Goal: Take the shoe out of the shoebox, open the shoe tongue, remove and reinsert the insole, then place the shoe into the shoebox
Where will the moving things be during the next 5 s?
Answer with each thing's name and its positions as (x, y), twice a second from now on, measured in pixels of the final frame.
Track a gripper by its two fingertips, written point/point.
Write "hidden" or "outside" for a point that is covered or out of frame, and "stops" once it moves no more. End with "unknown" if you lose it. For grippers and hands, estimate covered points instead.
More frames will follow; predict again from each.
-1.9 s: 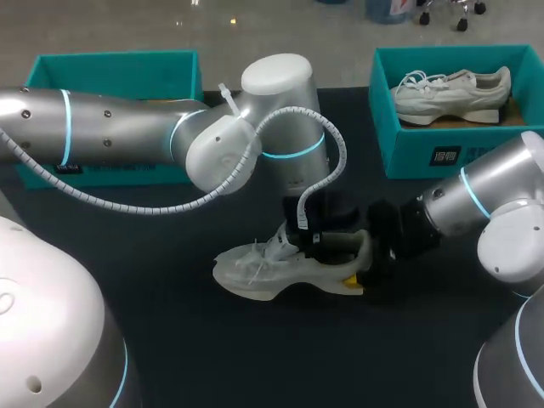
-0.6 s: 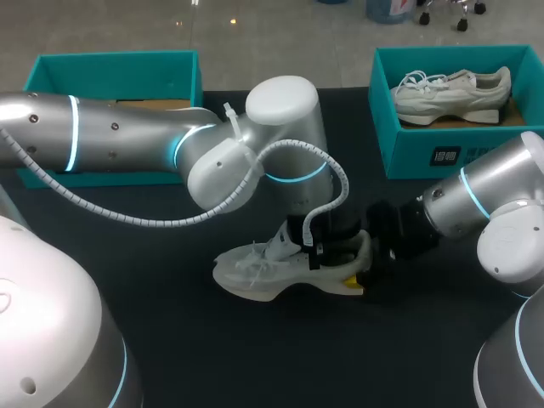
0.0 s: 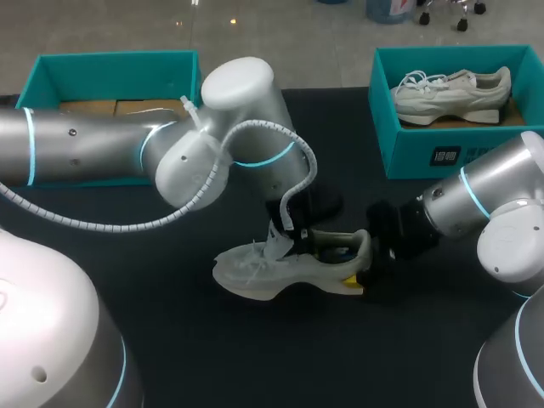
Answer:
blue and black insole: (297, 265) (298, 262) (300, 261) (301, 260) (301, 260) (301, 260) (301, 260) (301, 260) (301, 259) (307, 250) (314, 241)
left gripper: (319, 269)/(320, 259) (315, 257)/(315, 251) (321, 254)/(321, 247) (326, 253)/(326, 244) (331, 257)/(331, 245) (336, 260)/(336, 248) (340, 261)/(340, 249) (342, 263)/(342, 250) (337, 254)/(337, 251) (342, 239)/(342, 235) (347, 224)/(346, 220)

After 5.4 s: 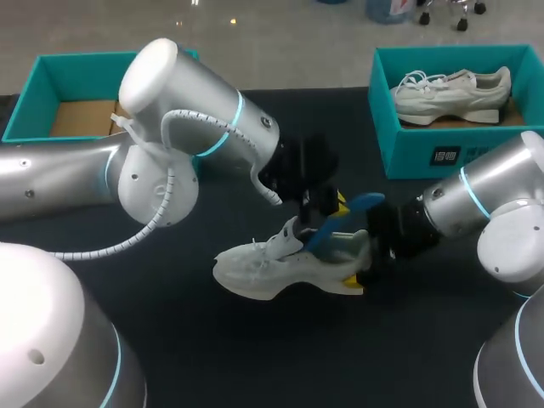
blue and black insole: (319, 234) (326, 224) (333, 215) (337, 211) (353, 193) (374, 159) (368, 147) (354, 142) (341, 136) (336, 133) (336, 133)
left gripper: (350, 212)/(349, 207) (355, 198)/(354, 193) (360, 184)/(359, 178) (363, 178)/(362, 173) (375, 159)/(373, 153) (382, 116)/(379, 111) (364, 92)/(360, 89) (340, 79)/(337, 78) (324, 75)/(321, 74) (319, 73)/(316, 72) (319, 72)/(316, 72)

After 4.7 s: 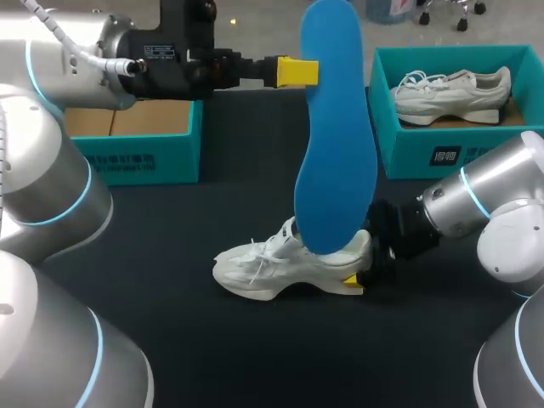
right gripper: (343, 281)/(343, 252) (343, 281)/(343, 252) (347, 283)/(346, 243) (354, 279)/(351, 236) (354, 272)/(349, 232) (351, 271)/(346, 231) (351, 268)/(345, 229) (347, 265)/(341, 227) (344, 264)/(338, 226) (341, 258)/(335, 220) (332, 249)/(328, 212)

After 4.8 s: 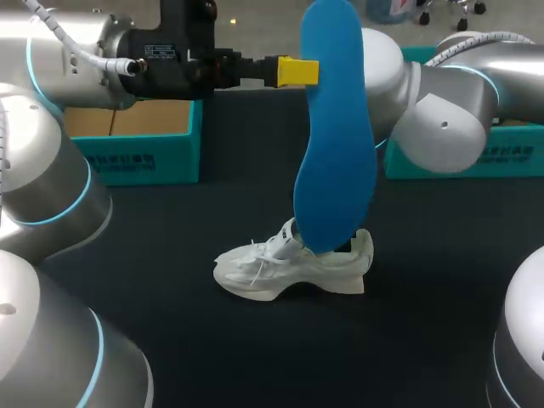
white sneaker: (295, 264) (295, 264) (295, 264) (296, 269) (291, 259) (289, 242) (303, 234) (310, 226) (307, 231) (305, 237) (305, 238)
right gripper: (337, 247)/(332, 212) (324, 251)/(323, 213) (321, 258)/(322, 229) (323, 254)/(323, 242) (319, 245)/(321, 241) (317, 237)/(322, 234) (330, 235)/(334, 233) (331, 233)/(338, 232) (321, 241)/(338, 247) (313, 225)/(340, 241) (321, 206)/(348, 234)

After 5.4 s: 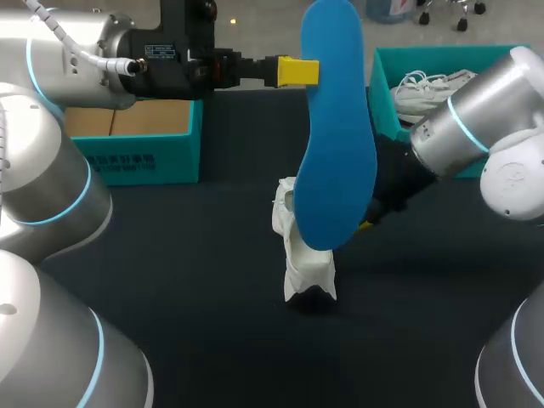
blue and black insole: (336, 132) (336, 132) (336, 132) (334, 132) (322, 127) (298, 114) (280, 107) (284, 105) (285, 99) (292, 117) (308, 119)
left gripper: (319, 72)/(316, 72) (319, 72)/(316, 72) (319, 72)/(316, 72) (318, 77)/(316, 74) (310, 81)/(308, 77) (291, 87)/(289, 80) (278, 97)/(278, 88) (277, 112)/(279, 104) (276, 122)/(278, 113) (284, 142)/(285, 134) (305, 147)/(306, 139)
right gripper: (331, 191)/(357, 229) (352, 148)/(362, 197) (358, 105)/(360, 153) (360, 103)/(362, 152) (362, 103)/(363, 152) (361, 103)/(362, 150) (360, 104)/(362, 150) (361, 104)/(363, 150) (361, 104)/(363, 150) (359, 96)/(360, 141) (338, 95)/(343, 134)

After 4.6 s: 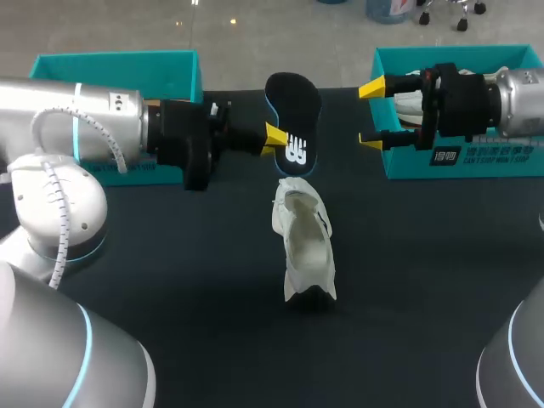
blue and black insole: (294, 122) (312, 118) (320, 125) (327, 130) (329, 130) (331, 142) (328, 146) (326, 150) (322, 151) (318, 153) (316, 154)
left gripper: (286, 147)/(287, 139) (309, 147)/(311, 139) (319, 154)/(321, 146) (327, 159)/(329, 150) (320, 153)/(327, 139) (285, 140)/(312, 104) (266, 134)/(308, 99) (260, 126)/(311, 92) (261, 118)/(316, 92) (265, 109)/(323, 97) (269, 104)/(327, 97)
right gripper: (359, 94)/(360, 139) (332, 95)/(338, 133) (332, 100)/(336, 128) (333, 106)/(335, 124) (336, 116)/(338, 125) (338, 127)/(339, 136) (335, 132)/(337, 140) (332, 135)/(333, 143) (328, 136)/(330, 145) (324, 138)/(326, 147) (322, 138)/(324, 146)

